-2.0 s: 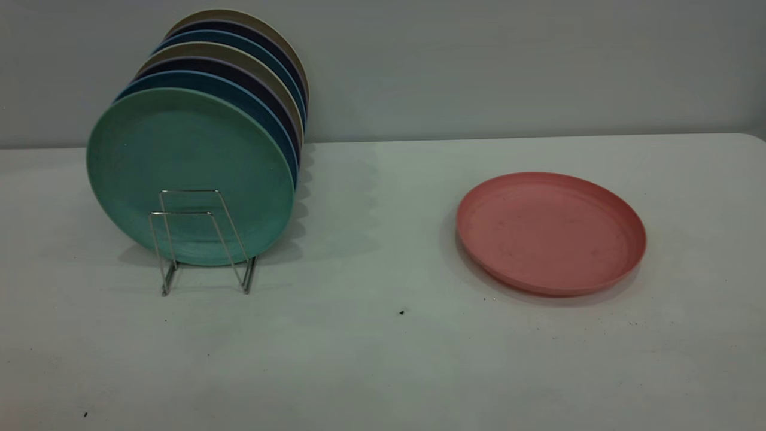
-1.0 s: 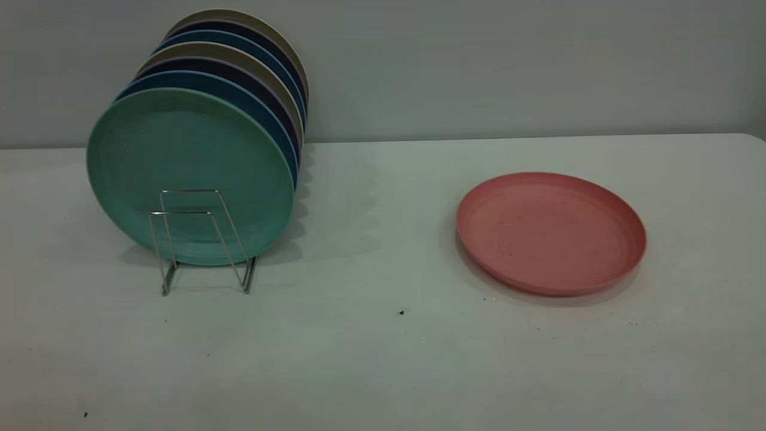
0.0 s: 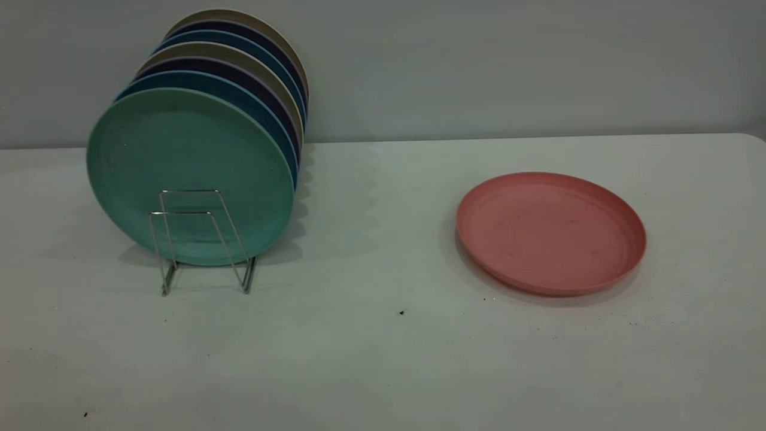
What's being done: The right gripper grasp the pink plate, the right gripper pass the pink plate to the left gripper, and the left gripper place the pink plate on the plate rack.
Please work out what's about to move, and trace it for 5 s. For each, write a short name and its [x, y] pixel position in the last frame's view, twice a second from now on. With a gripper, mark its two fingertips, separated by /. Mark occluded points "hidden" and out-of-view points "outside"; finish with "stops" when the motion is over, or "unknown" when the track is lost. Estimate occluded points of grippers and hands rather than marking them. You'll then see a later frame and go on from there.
pink plate: [551, 233] [551, 233] [551, 233] [551, 233] [551, 233] [551, 233] [551, 233] [550, 232] [567, 237] [540, 239] [488, 240]
robot's left gripper: outside outside outside outside outside outside outside outside outside [118, 201]/[150, 178] [217, 213]/[243, 178]
robot's right gripper: outside outside outside [623, 136]/[654, 151] [661, 222]/[686, 239] [647, 229]/[671, 245] [619, 226]/[643, 242] [619, 235]/[631, 244] [641, 241]/[642, 242] [622, 236]/[623, 237] [560, 224]/[561, 225]

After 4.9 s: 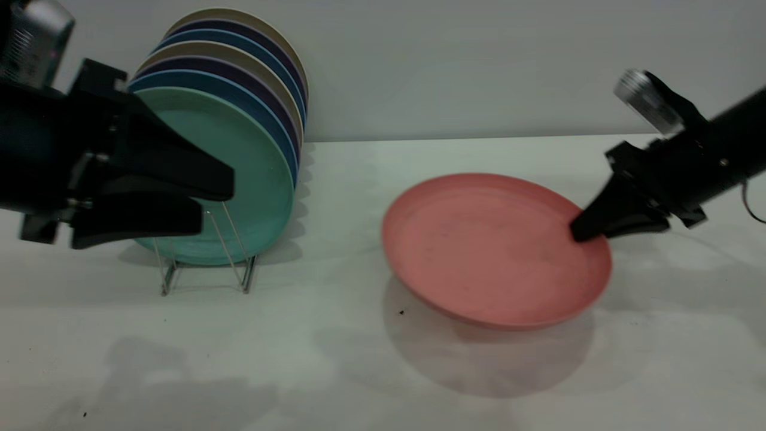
pink plate: [497, 250] [461, 211] [393, 217] [324, 213] [295, 211] [291, 213] [282, 231] [241, 246] [179, 167] [130, 85] [136, 101]
robot's left gripper: [203, 217]/[230, 184] [230, 203]/[254, 167] [223, 205]/[248, 171] [222, 204]/[245, 175] [220, 201]/[226, 194] [223, 197]/[229, 191] [211, 207]/[218, 203] [204, 192]/[209, 192] [146, 81]/[145, 89] [129, 2]/[129, 12] [134, 12]/[134, 22]
robot's right gripper: [577, 235]/[577, 236] [542, 191]/[543, 192] [485, 196]/[485, 196] [425, 191]/[426, 192] [400, 183]/[403, 186] [434, 160]/[454, 187] [560, 171]/[579, 203] [674, 222]/[717, 233] [701, 226]/[748, 234] stops

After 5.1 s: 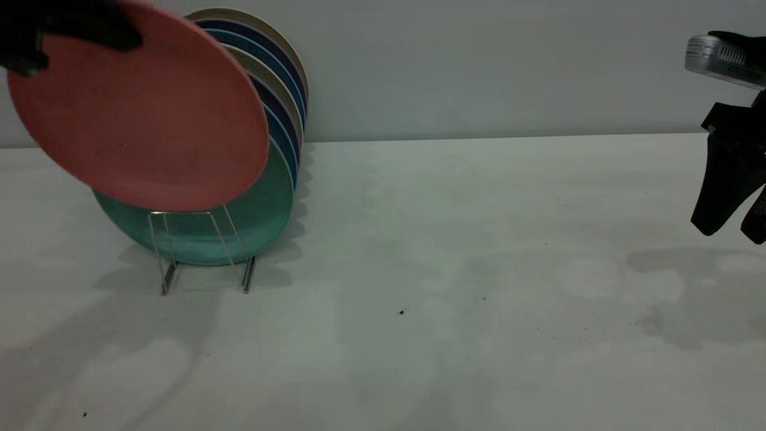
pink plate: [138, 105] [151, 146] [160, 177] [169, 186] [178, 195] stops
robot's left gripper: [140, 27]/[139, 36] [156, 75]/[155, 84] [166, 107]/[165, 123] [159, 64]/[157, 106] [113, 11]/[140, 20] outside outside outside outside outside outside
robot's right gripper: [701, 226]/[748, 234] [701, 226]/[748, 234] [701, 226]/[748, 234] [701, 226]/[748, 234] [696, 227]/[743, 229] outside outside outside outside outside outside

